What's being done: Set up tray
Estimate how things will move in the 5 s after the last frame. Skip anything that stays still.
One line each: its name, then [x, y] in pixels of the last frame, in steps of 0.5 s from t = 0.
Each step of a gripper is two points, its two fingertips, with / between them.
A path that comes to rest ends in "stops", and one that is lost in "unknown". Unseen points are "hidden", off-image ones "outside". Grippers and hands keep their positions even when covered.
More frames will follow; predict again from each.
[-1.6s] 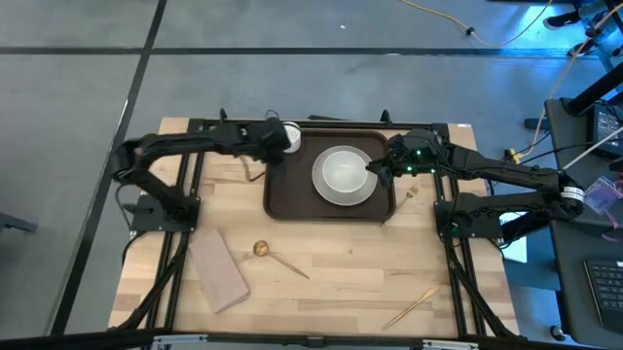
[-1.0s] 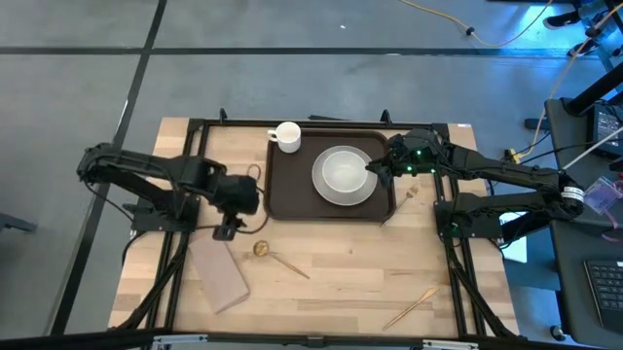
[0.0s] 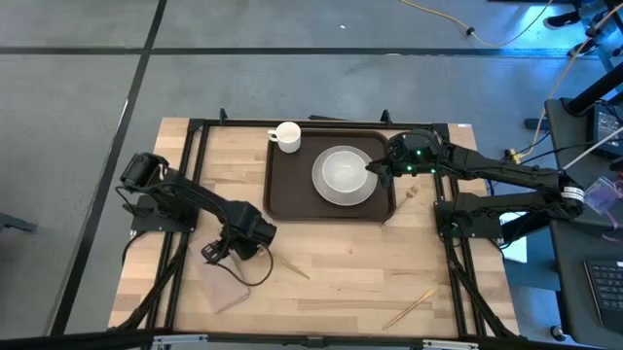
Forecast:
pink cloth napkin: [218, 271] [218, 271] [218, 272] [220, 272] [237, 267] [261, 238] [301, 175] [289, 194] [286, 181] [283, 192] [290, 190]
robot's left gripper: [231, 247]/[222, 254] [231, 252]/[221, 258] [222, 262]/[218, 265] [222, 261]/[221, 261] [230, 253]/[230, 253] [254, 233]/[254, 233] [285, 174]/[285, 174] [288, 179]/[288, 179] [286, 171]/[286, 171] [280, 189]/[280, 189] [288, 184]/[288, 184]
robot's right gripper: [366, 168]/[369, 165] [366, 168]/[369, 164] [365, 168]/[368, 164] [365, 168]/[369, 165] [365, 168]/[368, 165] [365, 168]/[368, 165] [365, 168]/[368, 164] [366, 168]/[368, 164] [366, 168]/[368, 164] [365, 168]/[368, 164] [351, 171]/[353, 167]

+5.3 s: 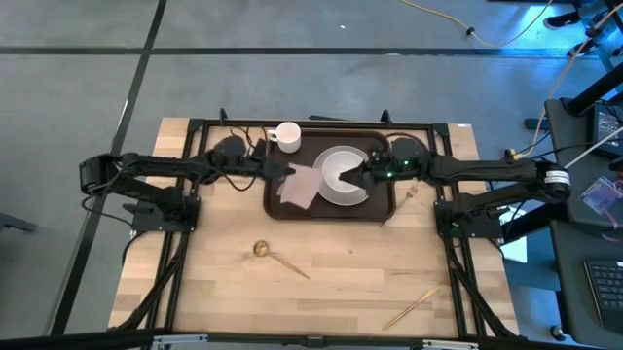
pink cloth napkin: [300, 185] [302, 174] [304, 164] [307, 157] [312, 157] [318, 158] [324, 160] [323, 167] [324, 173] [321, 174] [318, 174]
robot's left gripper: [296, 171]/[296, 171] [296, 147]/[296, 147] [296, 142]/[296, 142] [296, 142]/[296, 142] [292, 154]/[289, 154] [301, 170]/[300, 166] [303, 163]/[301, 157] [306, 158]/[304, 152] [314, 176]/[312, 168] [315, 181]/[313, 171] [315, 169]/[313, 162]
robot's right gripper: [338, 179]/[340, 177] [332, 172]/[335, 169] [316, 167]/[318, 164] [309, 168]/[309, 166] [314, 156]/[314, 156] [325, 143]/[325, 143] [325, 154]/[325, 154] [323, 162]/[323, 162] [322, 165]/[322, 165] stops

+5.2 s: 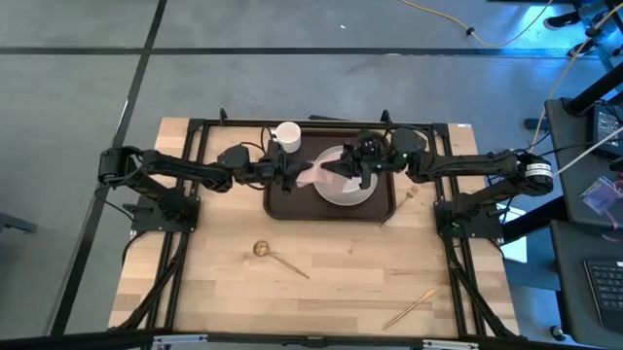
pink cloth napkin: [318, 174] [315, 172] [313, 176] [308, 178] [294, 174] [277, 185] [270, 189] [270, 189] [272, 190] [282, 185] [285, 183]
robot's left gripper: [315, 172]/[314, 165] [312, 158]/[311, 158] [305, 155]/[305, 155] [303, 170]/[303, 170] [285, 166]/[285, 166] [264, 175]/[264, 175] [264, 170]/[264, 170] [264, 172]/[264, 172] [268, 178]/[268, 178] [278, 182]/[278, 182] [277, 188]/[277, 188]
robot's right gripper: [321, 166]/[321, 166] [321, 172]/[321, 172] [321, 186]/[320, 183] [313, 187]/[311, 184] [312, 186]/[311, 187] [306, 177]/[303, 186] [298, 178]/[294, 192] [283, 172]/[279, 184] [283, 162]/[283, 163] [287, 158]/[287, 158] [295, 161]/[295, 161]

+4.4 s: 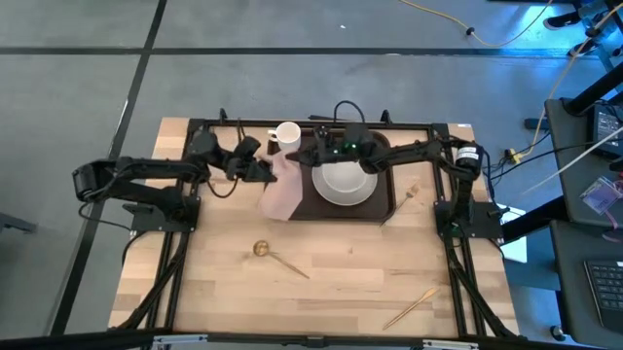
robot's left gripper: [278, 180]/[278, 180] [277, 187]/[277, 187] [276, 185]/[276, 185] [278, 182]/[279, 182] [277, 180]/[277, 180] [277, 182]/[277, 182] [276, 183]/[278, 182] [279, 178]/[282, 177] [273, 167]/[275, 167] [279, 177]/[280, 178] [287, 181]/[287, 189]
robot's right gripper: [286, 157]/[286, 157] [293, 161]/[293, 161] [300, 158]/[300, 158] [300, 158]/[300, 158] [297, 157]/[298, 155] [298, 147]/[302, 143] [301, 159]/[304, 155] [304, 193]/[307, 187] [309, 196]/[312, 191] [314, 200]/[316, 194] [342, 200]/[346, 194]

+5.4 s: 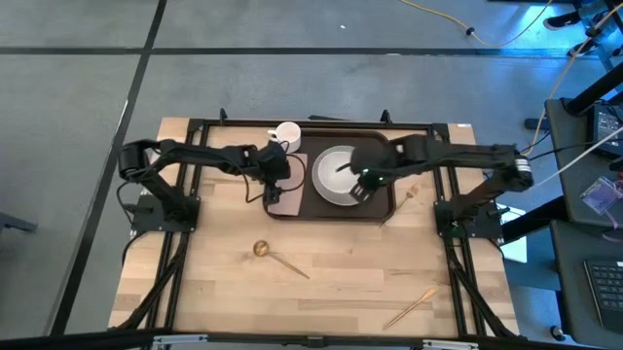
robot's left gripper: [285, 177]/[285, 191] [286, 180]/[288, 194] [281, 180]/[283, 194] [288, 153]/[291, 168] [280, 147]/[285, 159] [283, 174]/[285, 190] [264, 206]/[263, 223] [258, 241]/[257, 258] [261, 240]/[263, 256] [262, 241]/[263, 252] [259, 250]/[259, 251]
robot's right gripper: [361, 184]/[366, 178] [366, 176]/[371, 171] [366, 174]/[372, 169] [376, 173]/[382, 168] [395, 180]/[403, 178] [395, 190]/[402, 188] [393, 183]/[400, 180] [389, 172]/[396, 168] stops

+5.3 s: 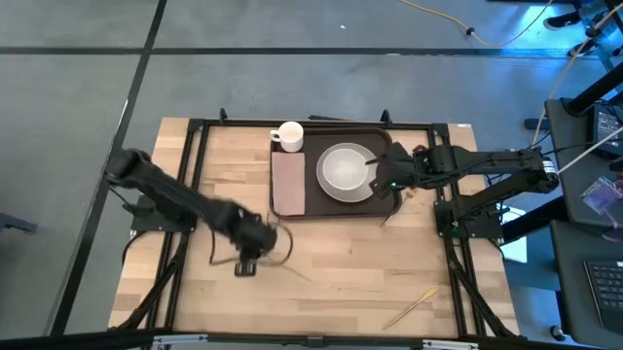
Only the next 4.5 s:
gold spoon: [278, 262] [293, 236] [295, 223] [296, 210] [299, 198] [304, 193] [303, 192] [303, 192] [310, 182] [317, 173]
robot's left gripper: [258, 253]/[258, 255] [271, 243]/[270, 244] [268, 239]/[268, 239] [261, 218]/[261, 219] [275, 190]/[275, 190] [283, 184]/[282, 185] [280, 184]/[280, 185] [279, 184]/[279, 185] [271, 172]/[271, 180] [271, 124]/[272, 132]
robot's right gripper: [381, 173]/[388, 168] [345, 192]/[347, 187] [342, 179]/[345, 174] [333, 195]/[336, 191] [327, 197]/[331, 193] [316, 201]/[322, 195] [314, 210]/[319, 205] [317, 207]/[317, 207] [324, 210]/[325, 210] [338, 179]/[338, 178]

